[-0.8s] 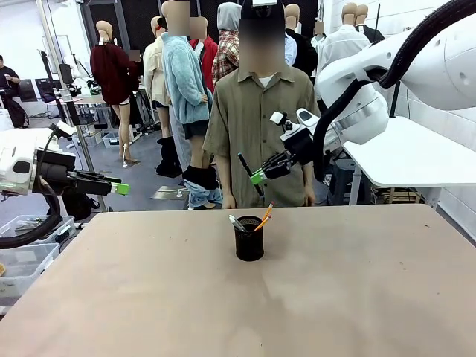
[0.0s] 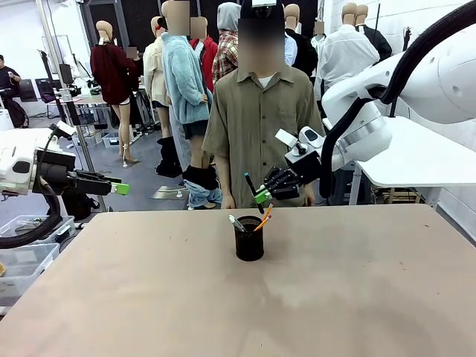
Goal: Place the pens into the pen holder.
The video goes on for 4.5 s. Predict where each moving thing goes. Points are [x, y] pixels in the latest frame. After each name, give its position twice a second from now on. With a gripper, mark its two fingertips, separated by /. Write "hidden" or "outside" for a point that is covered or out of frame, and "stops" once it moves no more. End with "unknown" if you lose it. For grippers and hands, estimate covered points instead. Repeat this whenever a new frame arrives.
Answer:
black pen with teal end: [254, 193] [249, 195] [244, 197] [241, 200] [242, 209] [244, 222] [245, 236] stops
robot's right gripper: [256, 198]/[257, 200] [248, 200]/[250, 202] [241, 201]/[242, 203] [242, 205]/[243, 206] [243, 214]/[245, 215] [240, 210]/[248, 216] [251, 194]/[262, 205] [288, 184]/[297, 197] [336, 190]/[337, 202] [354, 195]/[352, 207]

